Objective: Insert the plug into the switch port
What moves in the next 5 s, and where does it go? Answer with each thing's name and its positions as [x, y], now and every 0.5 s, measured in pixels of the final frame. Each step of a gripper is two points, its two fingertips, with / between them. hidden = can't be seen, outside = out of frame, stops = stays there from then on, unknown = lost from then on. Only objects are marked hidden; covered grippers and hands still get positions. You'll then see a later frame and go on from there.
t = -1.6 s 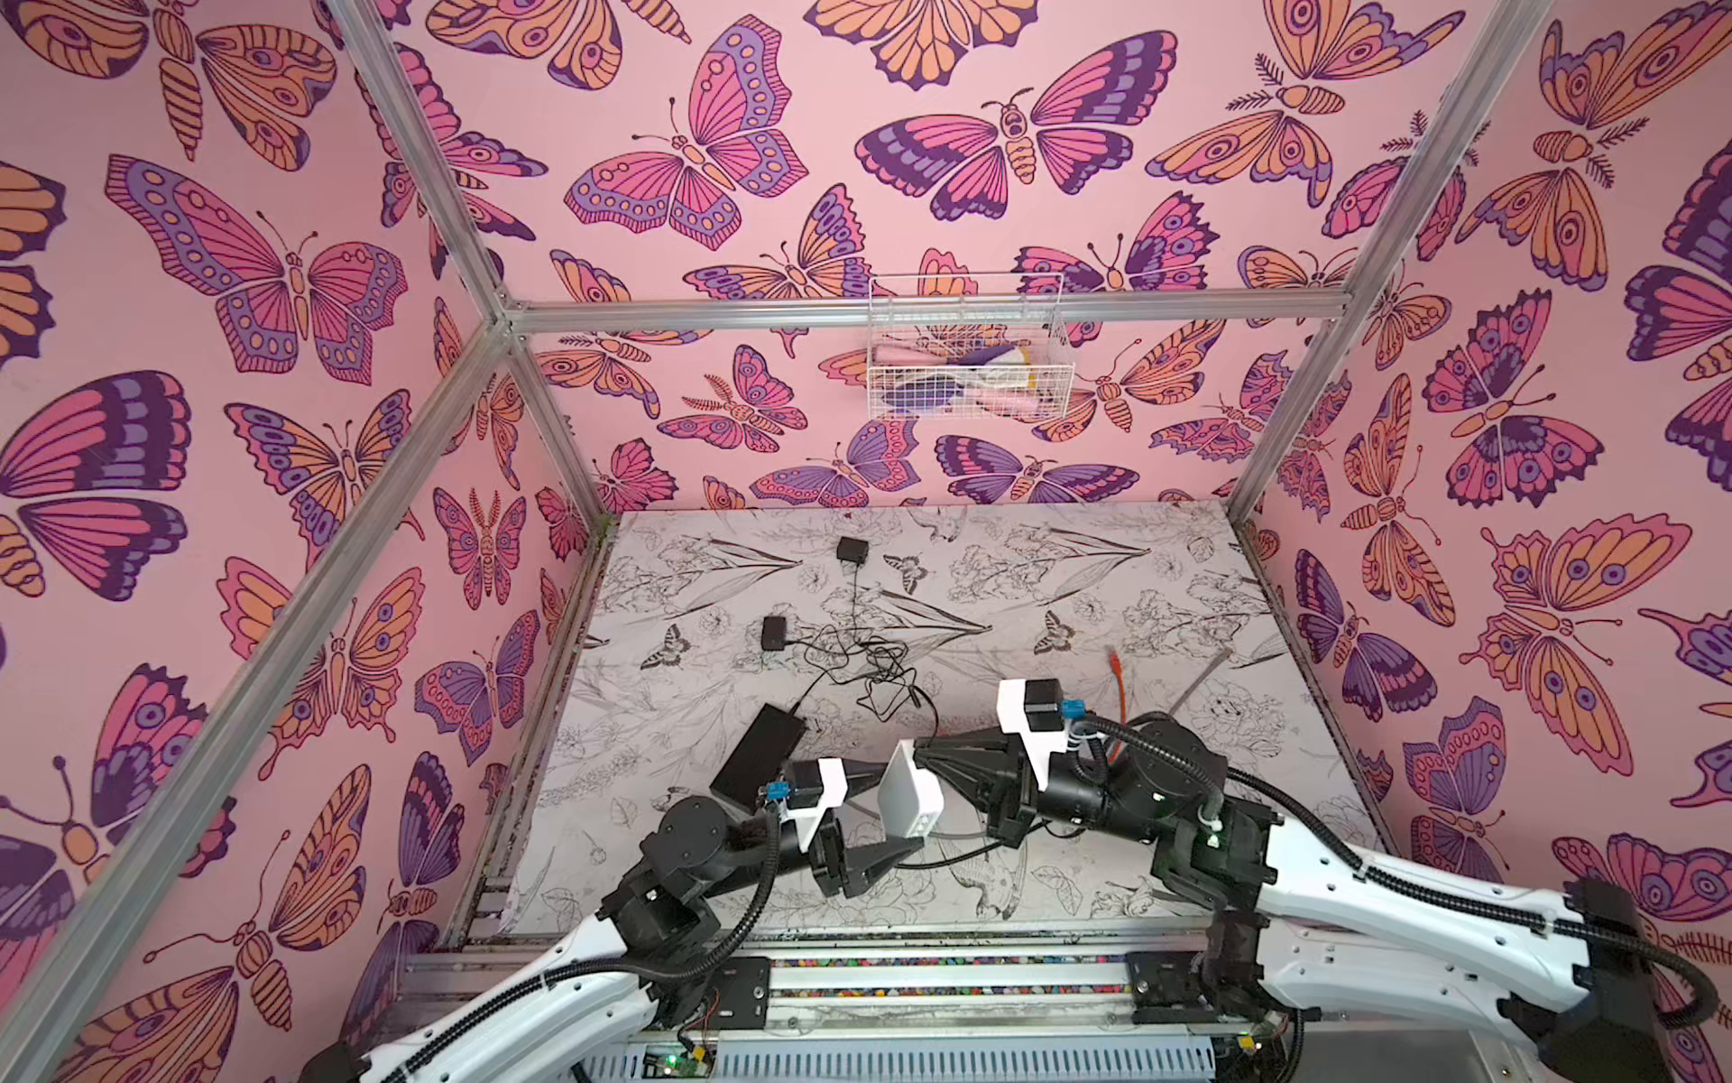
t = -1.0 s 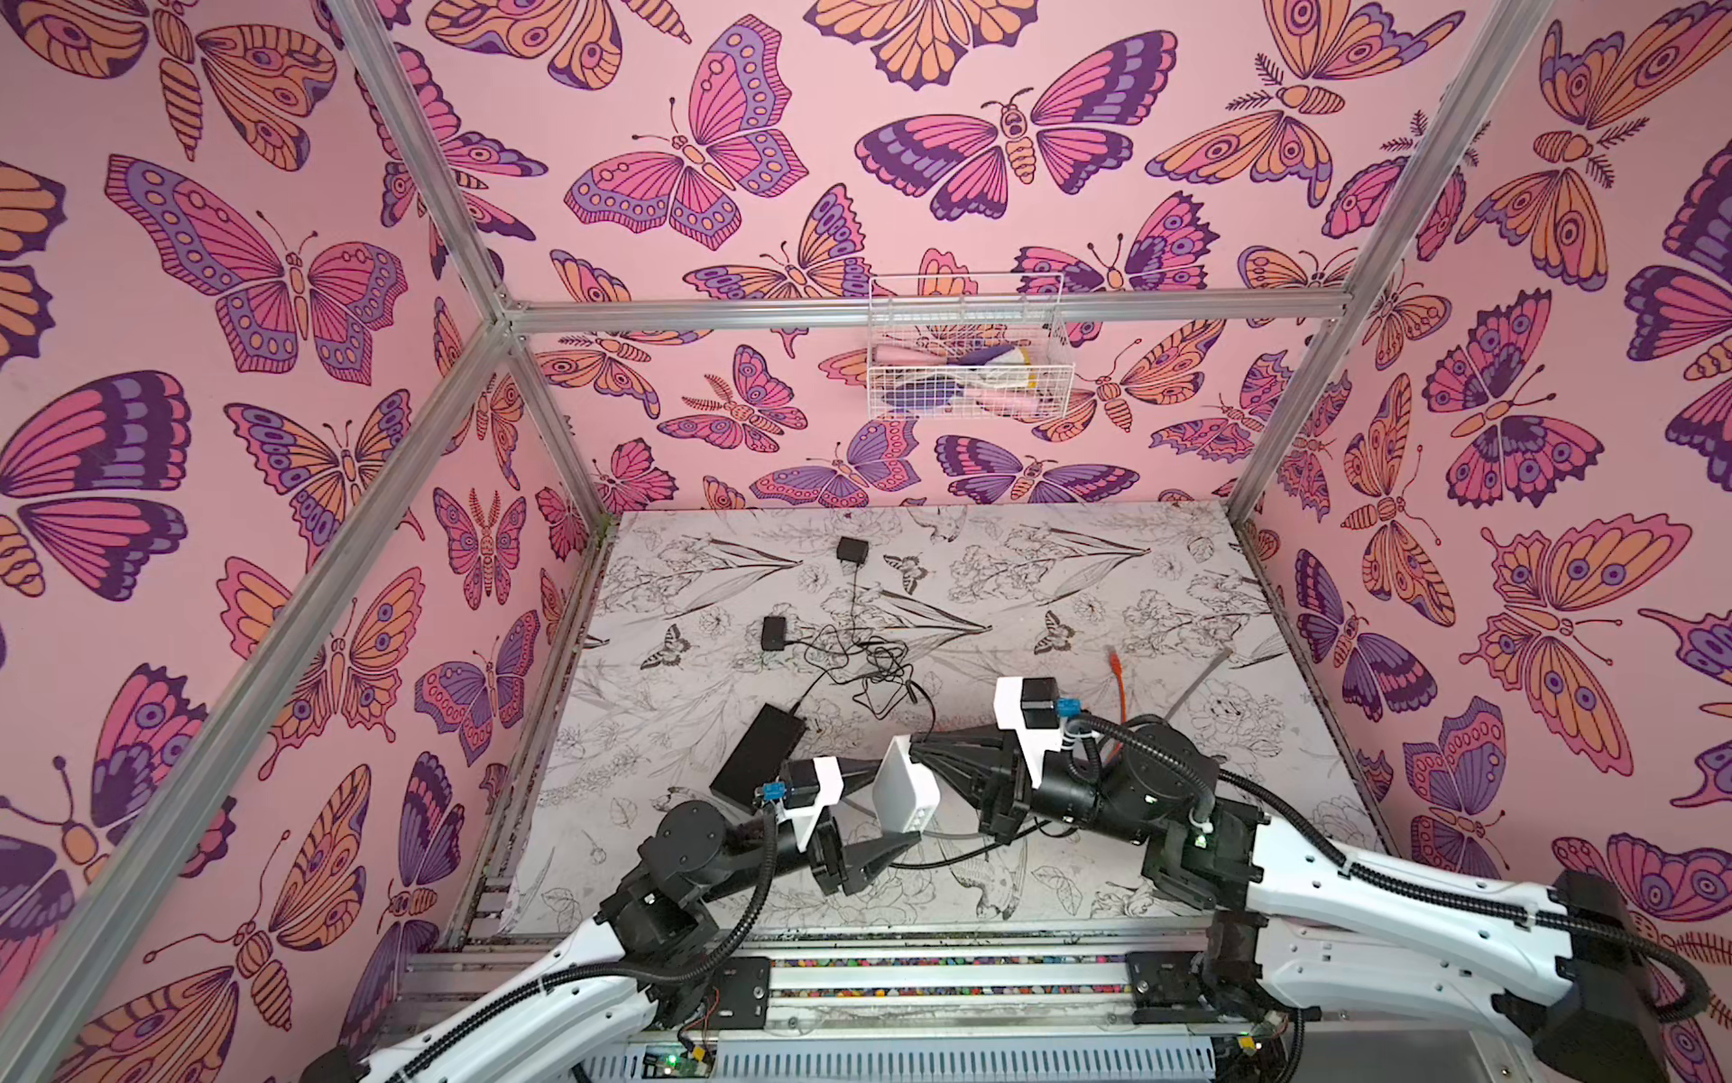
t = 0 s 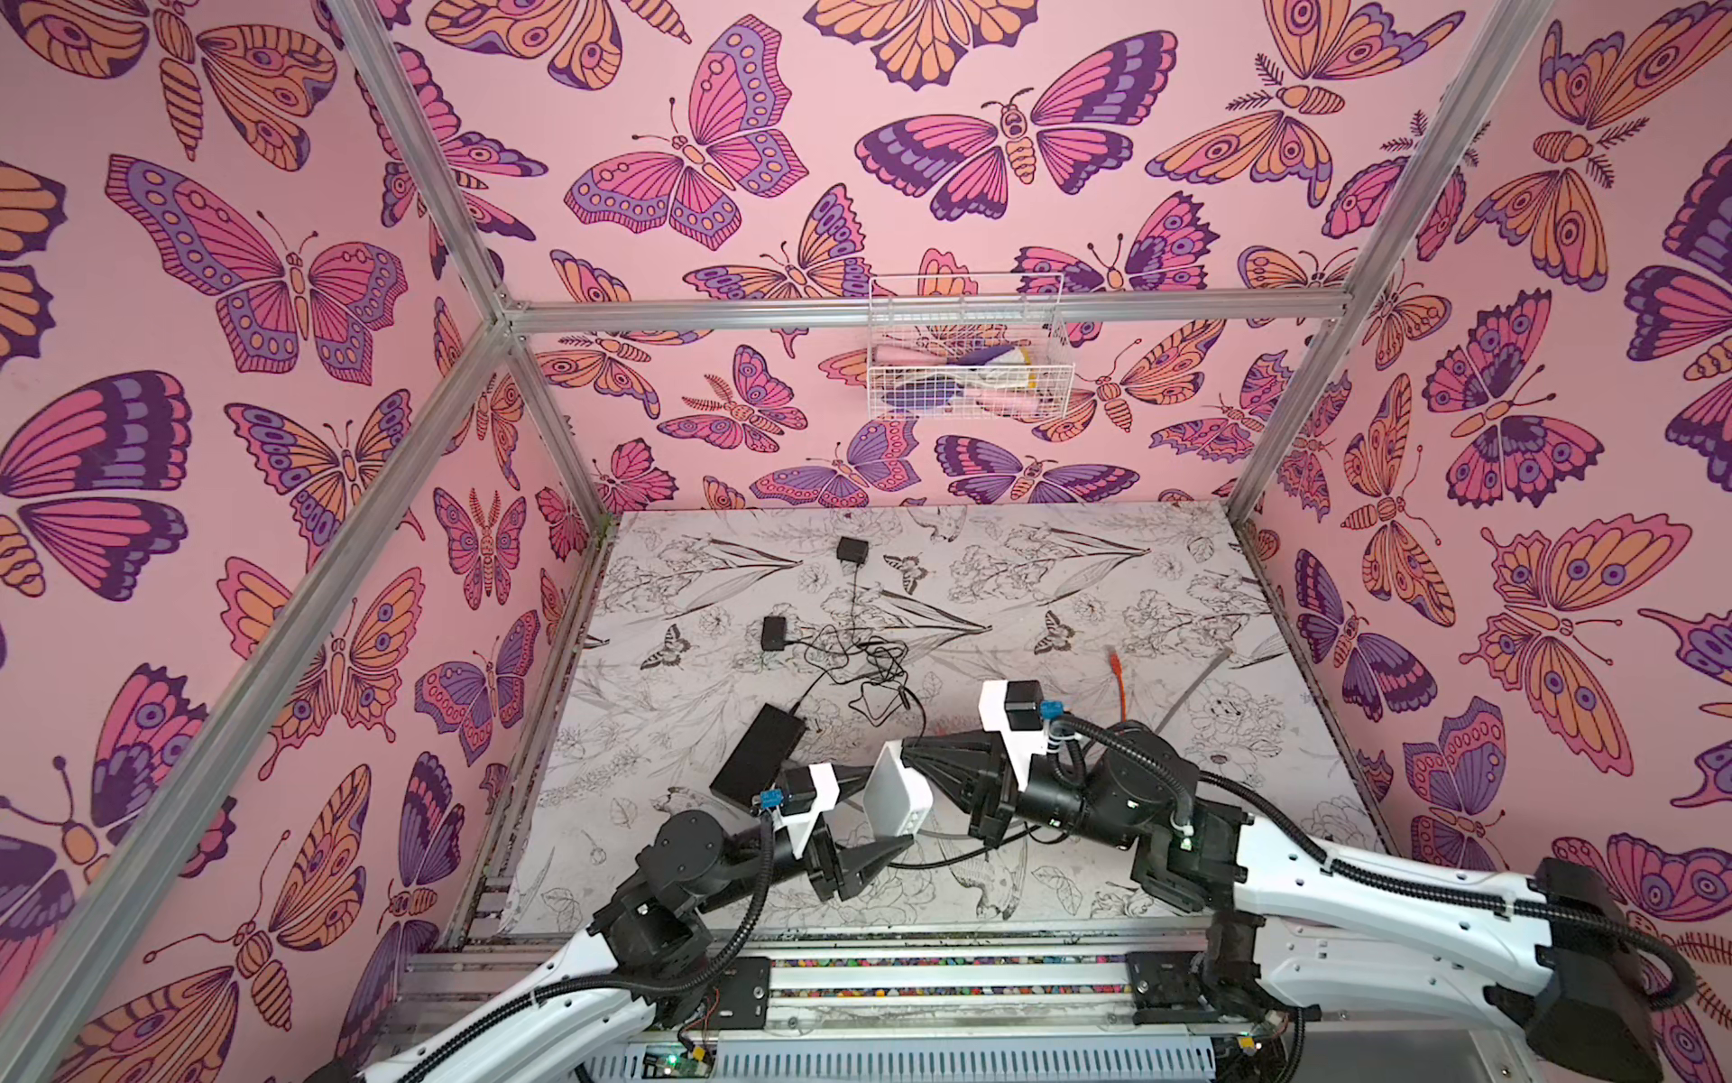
white network switch: [896, 791] [883, 776] [871, 762] [858, 747] [860, 735] [863, 723] [866, 720] [874, 725] [912, 693] [901, 693] [899, 680]
left gripper: [882, 774]/[912, 839] [864, 760]/[903, 820] [846, 745]/[894, 801] [828, 731]/[885, 782] [831, 727]/[887, 771] [833, 724]/[890, 759] [836, 723]/[893, 755] [839, 725]/[898, 760] [840, 717]/[885, 758] [844, 740]/[887, 772] [842, 751]/[885, 779]
right gripper: [899, 742]/[904, 758] [903, 751]/[900, 780] [908, 760]/[897, 801] [912, 769]/[893, 823] [913, 749]/[891, 796] [914, 728]/[888, 768] [896, 712]/[874, 745] [888, 715]/[872, 729] [926, 671]/[912, 682] [914, 667]/[898, 680] [908, 653]/[894, 667]

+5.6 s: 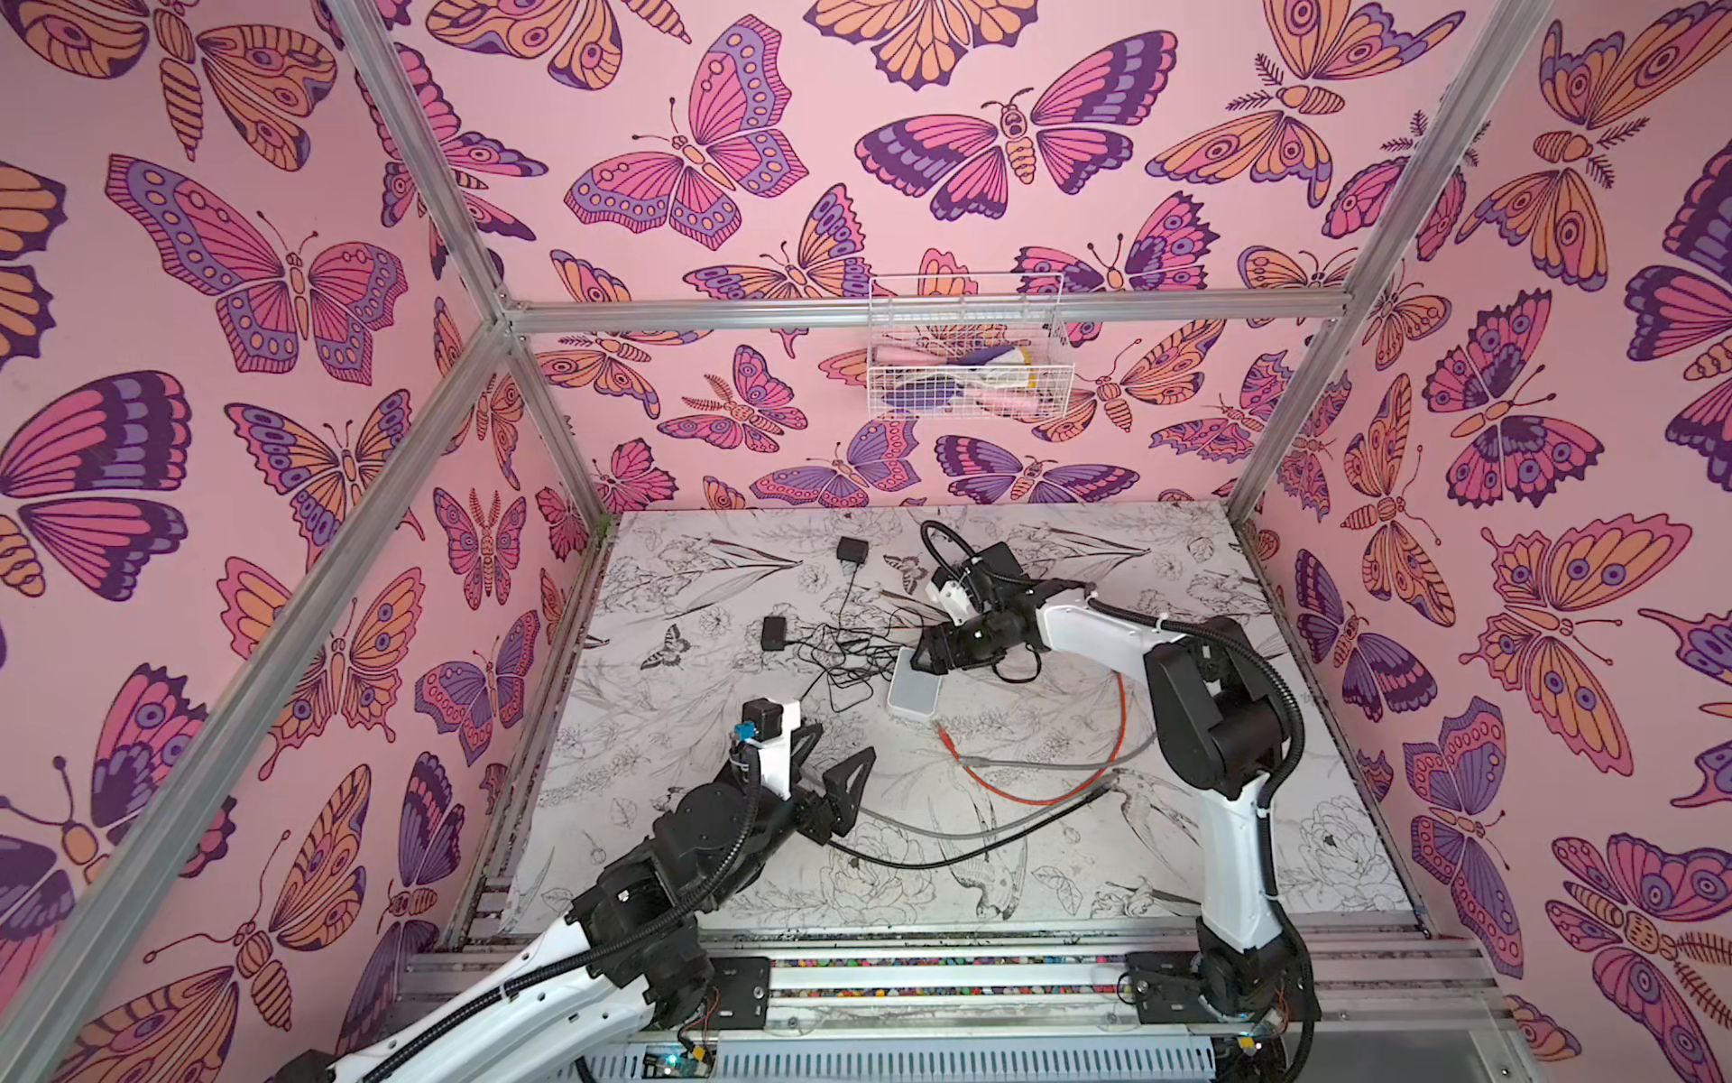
left gripper: [823, 726]/[874, 750] [844, 697]/[885, 715] [883, 675]/[898, 688] [912, 661]/[923, 677] [928, 656]/[939, 672] [903, 658]/[914, 674] [861, 656]/[872, 670] [853, 650]/[863, 666] [880, 661]/[890, 675] [905, 646]/[912, 662] [913, 625]/[916, 644]
right gripper: [920, 650]/[912, 663] [951, 650]/[944, 665] [979, 669]/[971, 683] [973, 673]/[965, 687] [971, 671]/[964, 684] [967, 665]/[958, 679] [934, 661]/[923, 675] [926, 664]/[915, 681] [962, 693]/[952, 709] [978, 747]/[974, 764] [982, 752]/[990, 771]

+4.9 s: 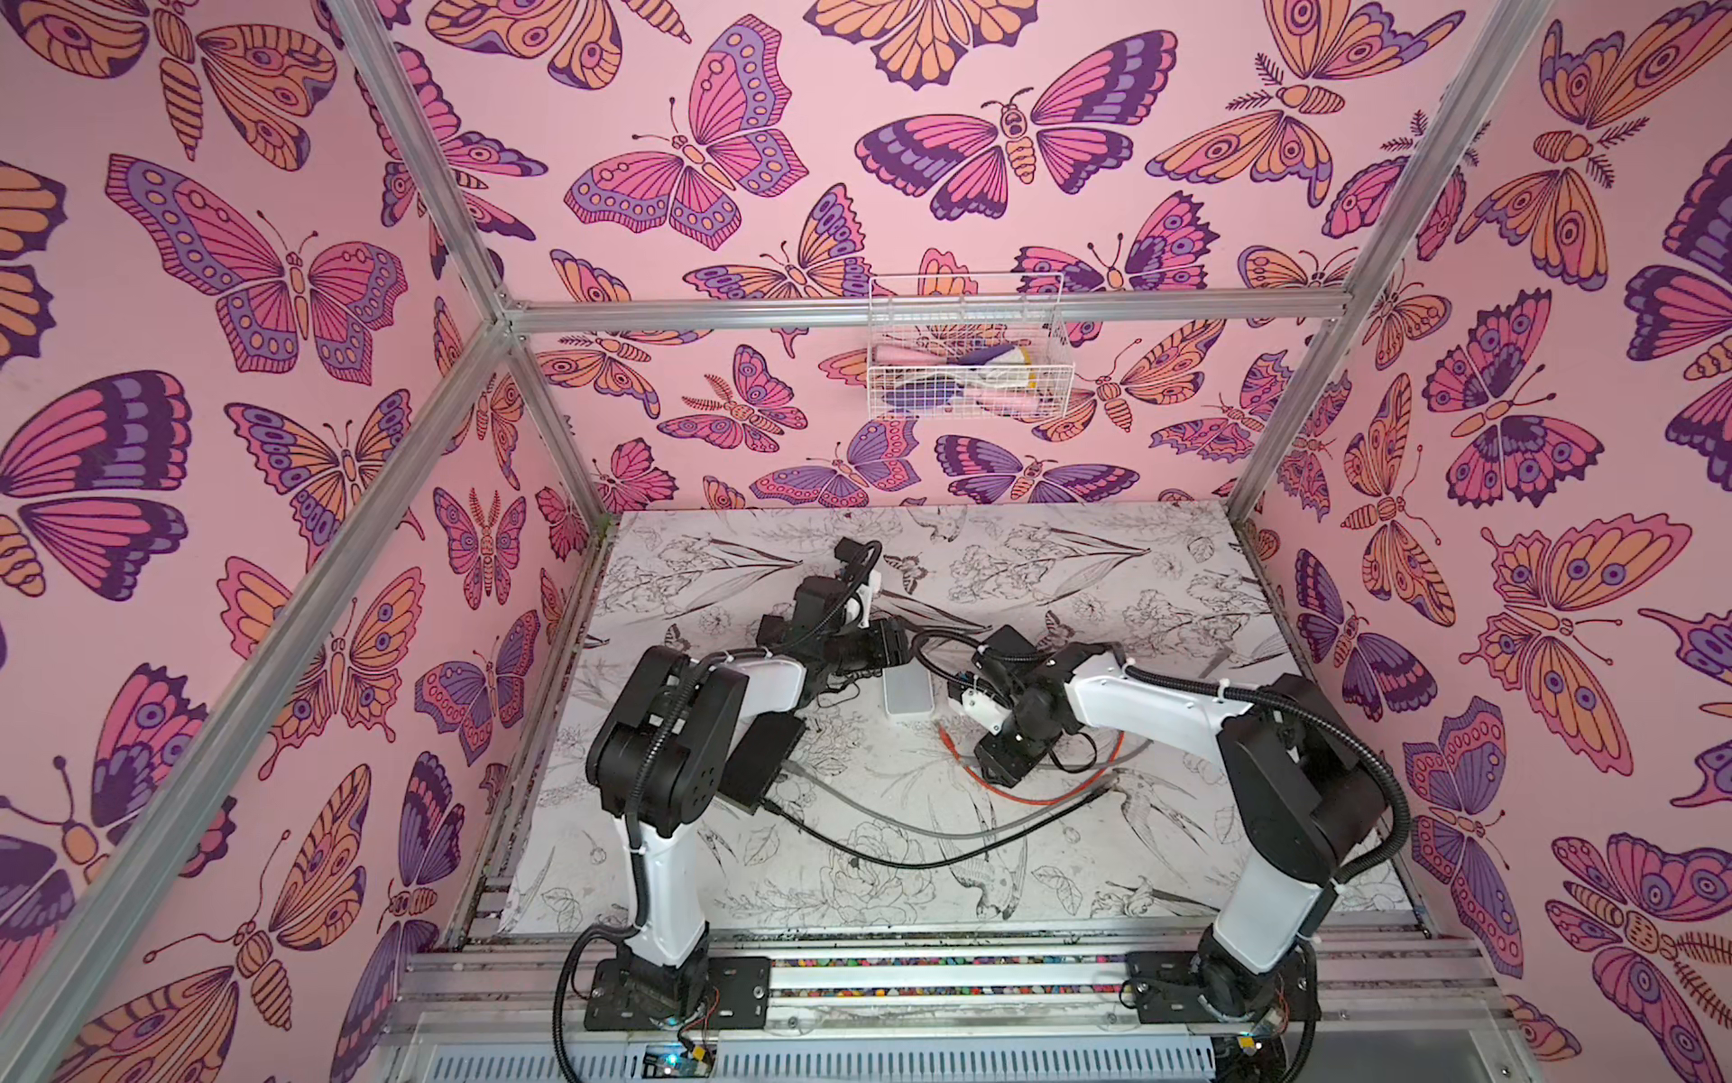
grey ethernet cable: [1115, 736] [1130, 772] hidden hidden hidden hidden hidden hidden [1137, 745] [1130, 749] [1120, 745]
left gripper: [917, 631]/[923, 647] [902, 608]/[898, 637] [934, 625]/[939, 645] [961, 647]/[972, 660] [971, 659]/[981, 670] [970, 661]/[979, 672] [969, 663]/[977, 674] [971, 666]/[979, 677] [914, 674]/[919, 689] [890, 676]/[898, 690] [894, 664]/[899, 677]
right gripper: [980, 755]/[985, 774] [990, 743]/[1003, 762] [1005, 706]/[1020, 737] [1004, 692]/[1024, 731] [993, 698]/[1019, 736] [987, 703]/[1017, 736] [982, 707]/[1013, 736] [987, 692]/[1010, 729] [985, 706]/[997, 723] [977, 698]/[990, 714] [966, 699]/[979, 715]

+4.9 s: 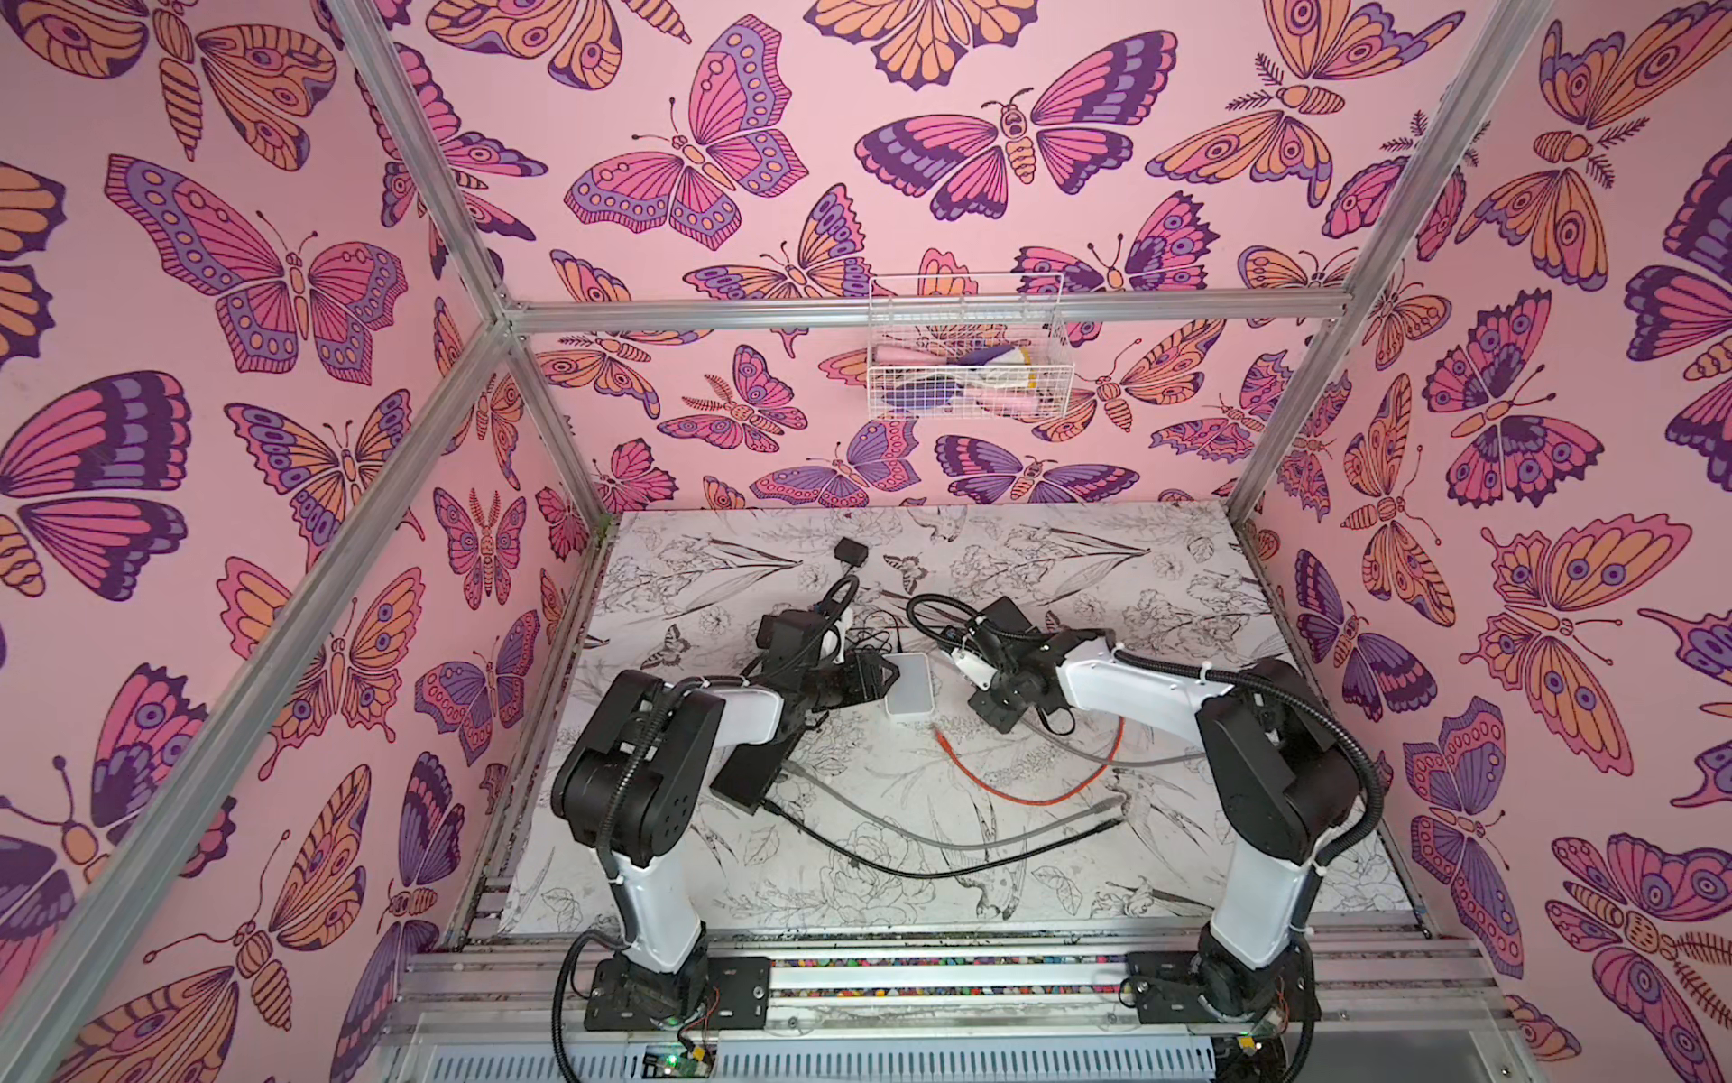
grey ethernet cable: [1123, 750] [1099, 709] [1096, 704] [1091, 717] stops

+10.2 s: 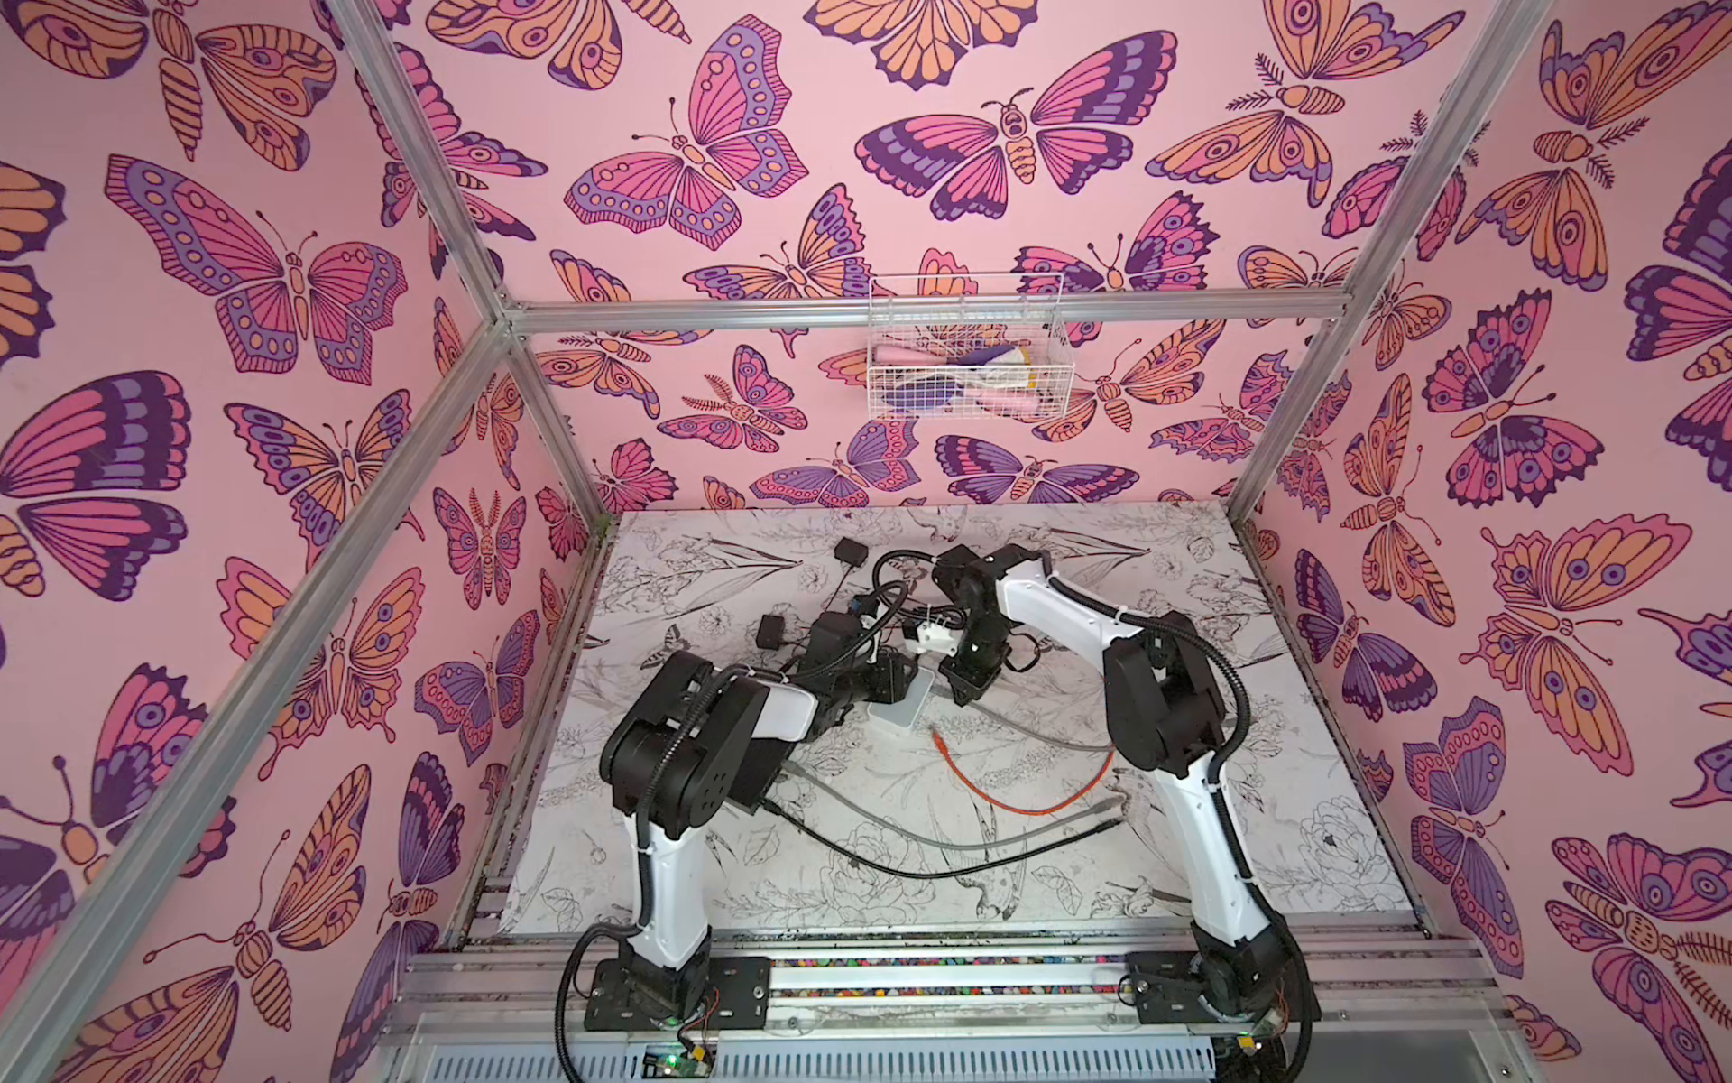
grey ethernet cable: [1082, 742] [1082, 742] [1082, 742] [1082, 742] [1082, 742] [1087, 730] [1099, 701] [1099, 709] [1104, 709] hidden hidden
left gripper: [915, 666]/[915, 682] [915, 666]/[915, 682] [915, 664]/[915, 680] [915, 661]/[915, 677] [915, 661]/[915, 677] [914, 664]/[916, 680] [912, 671]/[920, 688] [904, 674]/[912, 690] [899, 669]/[906, 682] [887, 686]/[898, 699] [885, 701]/[896, 715]
right gripper: [942, 680]/[955, 699] [939, 682]/[953, 701] [938, 681]/[951, 700] [937, 680]/[950, 699] [936, 680]/[950, 699] [938, 673]/[951, 692] [942, 658]/[955, 674] [942, 653]/[955, 669] [966, 696]/[982, 712] [947, 765]/[963, 784] [934, 764]/[950, 782]

